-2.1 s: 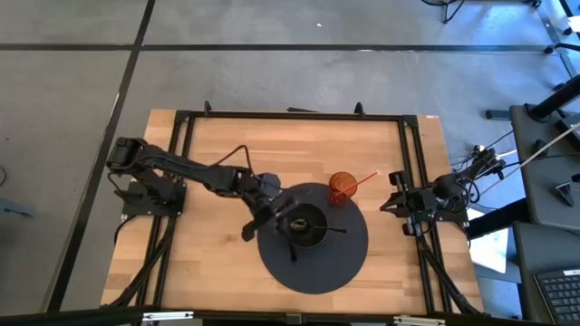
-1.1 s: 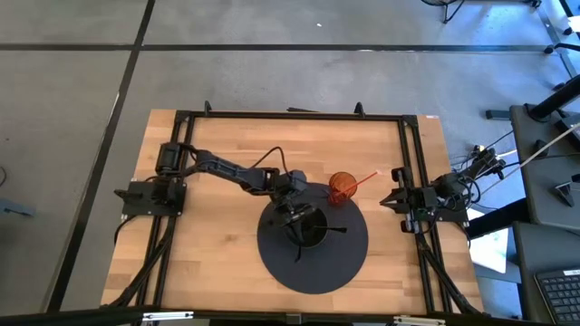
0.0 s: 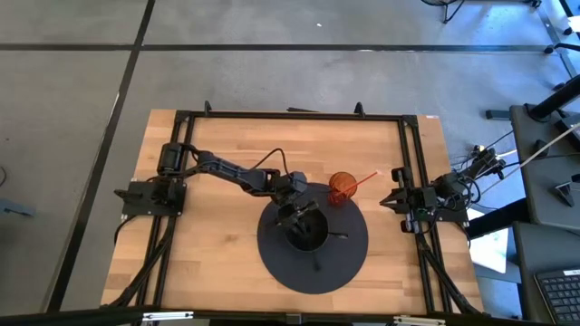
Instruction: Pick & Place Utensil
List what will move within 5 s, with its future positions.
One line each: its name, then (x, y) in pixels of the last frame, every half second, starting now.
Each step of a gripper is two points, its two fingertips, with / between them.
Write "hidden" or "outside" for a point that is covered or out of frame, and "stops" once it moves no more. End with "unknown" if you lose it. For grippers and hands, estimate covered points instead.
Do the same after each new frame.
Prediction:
robot's left gripper: (307, 237)/(306, 237) (306, 238)/(305, 238) (299, 219)/(298, 219) (251, 179)/(251, 179) (230, 172)/(230, 172) stops
robot's right gripper: (381, 205)/(381, 204) (381, 205)/(380, 204) (380, 205)/(380, 204) (380, 195)/(380, 194) (382, 188)/(382, 188) (388, 189)/(388, 189) (367, 195)/(367, 195) (371, 189)/(371, 189) (367, 197)/(367, 197) (376, 185)/(376, 185) (373, 194)/(373, 194)

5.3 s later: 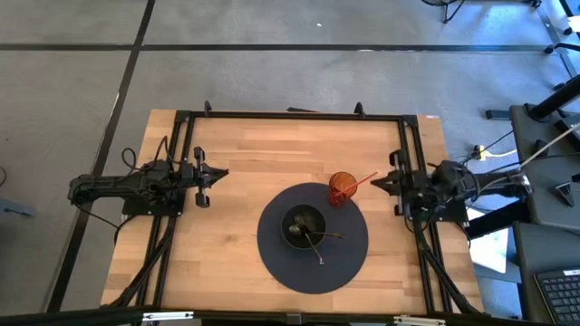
robot's right gripper: (370, 183)/(370, 183) (375, 196)/(375, 196) (374, 200)/(374, 200) (367, 202)/(367, 202) (365, 192)/(365, 192) (366, 192)/(366, 192) (366, 192)/(366, 192) (361, 191)/(361, 190) (360, 188)/(360, 188) (366, 188)/(366, 188) (367, 187)/(367, 186)

